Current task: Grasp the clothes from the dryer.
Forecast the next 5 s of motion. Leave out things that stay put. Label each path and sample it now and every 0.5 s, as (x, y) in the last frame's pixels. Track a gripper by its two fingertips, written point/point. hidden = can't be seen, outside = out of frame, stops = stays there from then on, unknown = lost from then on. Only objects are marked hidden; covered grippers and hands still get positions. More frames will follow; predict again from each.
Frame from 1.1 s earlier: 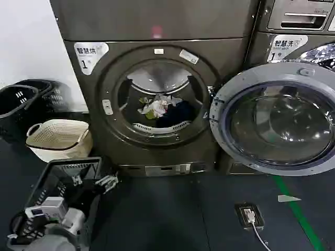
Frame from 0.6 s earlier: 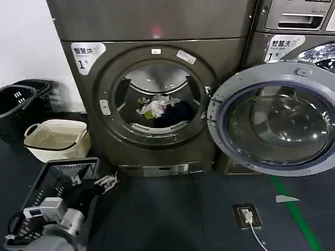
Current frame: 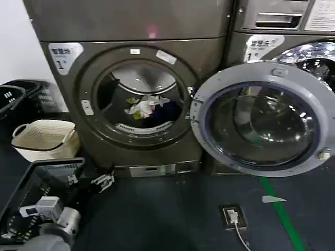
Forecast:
navy blue garment: (164, 113) (151, 114) (146, 115) (144, 116) (145, 122) (144, 129) (144, 133) stops
white patterned garment: (145, 106) (135, 106) (132, 107) (131, 108) (131, 113) (131, 118) (131, 121) stops
robot gripper: (85, 167)/(114, 169) (86, 166)/(114, 166) (86, 164)/(114, 164) (87, 163)/(115, 163) (84, 162)/(111, 163) (84, 161)/(112, 161) (87, 155)/(114, 156) (96, 140)/(120, 142) (107, 122)/(130, 124) (118, 105)/(139, 107) (129, 106)/(146, 114)

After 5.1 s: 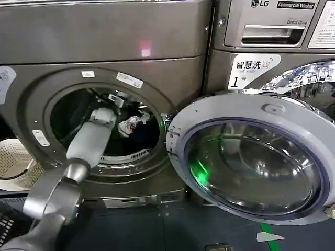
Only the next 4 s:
navy blue garment: (144, 133) (144, 133) (144, 134) (145, 133) (146, 129) (146, 125) (139, 115) (131, 113) (129, 119)
white patterned garment: (131, 123) (131, 124) (131, 125) (132, 128) (132, 130) (132, 132) (133, 129) (136, 129) (137, 129)
robot gripper: (132, 107)/(147, 116) (140, 121)/(139, 138) (139, 132)/(133, 146) (138, 135)/(134, 143) (137, 128)/(136, 133) (136, 121)/(138, 124) (128, 108)/(133, 109) (120, 106)/(125, 106) (117, 111)/(122, 112)

